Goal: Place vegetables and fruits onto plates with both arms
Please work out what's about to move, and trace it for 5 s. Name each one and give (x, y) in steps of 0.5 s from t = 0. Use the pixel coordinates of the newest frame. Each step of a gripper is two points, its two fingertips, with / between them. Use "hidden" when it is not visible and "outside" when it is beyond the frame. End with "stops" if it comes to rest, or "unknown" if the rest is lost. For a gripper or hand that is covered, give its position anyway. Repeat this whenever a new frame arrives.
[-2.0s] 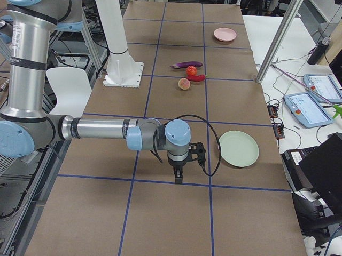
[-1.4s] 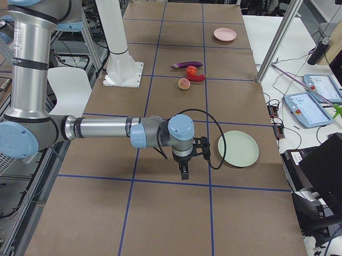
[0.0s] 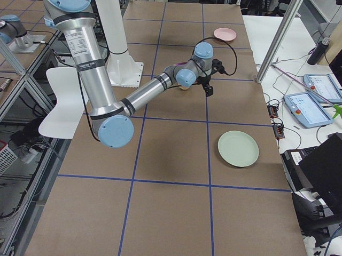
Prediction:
peach: (184, 84) (184, 84) (184, 84) (186, 82) (188, 81) (190, 79) (208, 81) (224, 105) (230, 133) (227, 143) (227, 147)
robot's right gripper: (200, 85)/(208, 96) (188, 72)/(192, 82) (184, 72)/(186, 81) (184, 77)/(186, 85) (182, 80)/(185, 88) (187, 75)/(189, 83) (205, 76)/(210, 85) (223, 101)/(231, 110) (227, 130)/(236, 140) (228, 125)/(236, 137) (221, 91)/(224, 102)

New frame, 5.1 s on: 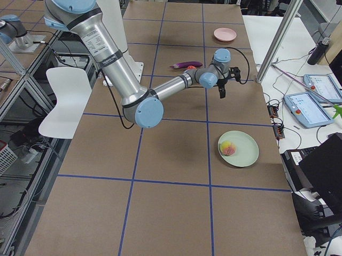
peach: (228, 148) (228, 146) (228, 143) stops
round red pomegranate: (191, 71) (191, 71) (191, 71) (190, 71) (189, 72) (189, 72) (195, 71) (205, 70) (214, 69) (228, 96) (242, 128)
robot's right gripper: (219, 86)/(221, 97) (204, 68)/(205, 77) (194, 66)/(195, 74) (192, 63)/(193, 70) (192, 63)/(193, 70) (191, 66)/(191, 73) (190, 68)/(191, 74) (194, 64)/(194, 70) (212, 62)/(214, 69) (234, 92)/(239, 100) (243, 125)/(250, 135)

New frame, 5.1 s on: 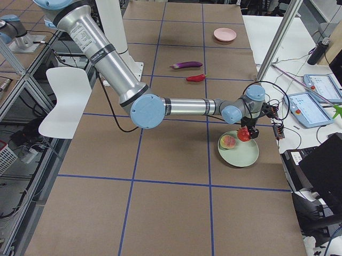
purple eggplant: (187, 65) (187, 65) (187, 65) (187, 65) (187, 65) (187, 65) (187, 65) (191, 62) (194, 58) (204, 48) (214, 36)
robot's left gripper: outside outside outside/(200, 1) (200, 18)/(199, 22) (193, 45)/(194, 51) (190, 59)/(192, 67) (190, 60)/(191, 67) (190, 63)/(190, 66) (195, 58)/(195, 61) (214, 39)/(213, 42) (225, 24)/(223, 27)
robot's right gripper: (243, 127)/(250, 137) (243, 122)/(249, 135) (236, 120)/(242, 133) (231, 121)/(237, 134) (228, 123)/(234, 135) (228, 122)/(234, 135) (228, 122)/(233, 135) (227, 123)/(233, 135) (227, 123)/(232, 136) (226, 124)/(231, 136) (223, 126)/(228, 139)

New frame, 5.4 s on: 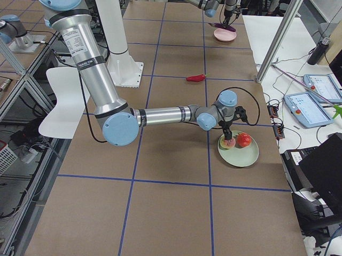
red chili pepper: (196, 78) (196, 78) (196, 78) (196, 78) (196, 78) (196, 78) (199, 76) (206, 64) (216, 47) (226, 30) (227, 31)
robot's left gripper: (226, 26)/(225, 28) (228, 24)/(225, 31) (217, 40)/(218, 47) (203, 61)/(206, 68) (195, 72)/(199, 80) (193, 74)/(196, 82) (196, 77)/(196, 80) (208, 65)/(209, 68) (221, 44)/(221, 47) (226, 27)/(225, 29) (230, 21)/(226, 27)

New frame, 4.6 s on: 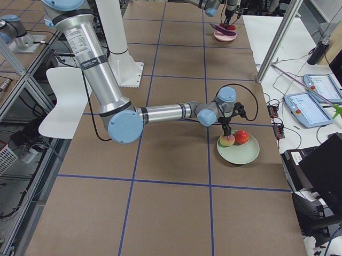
red chili pepper: (228, 27) (227, 32) (226, 37) stops
robot's left gripper: (227, 25)/(225, 28) (230, 20)/(226, 27) (223, 14)/(221, 19) (213, 0)/(212, 5) outside outside outside outside stops
robot's right gripper: (220, 123)/(226, 135) (221, 121)/(227, 133) (227, 114)/(232, 128) (220, 122)/(226, 137) (201, 145)/(205, 163) (195, 149)/(198, 167) (192, 150)/(196, 168) (187, 152)/(190, 170) stops

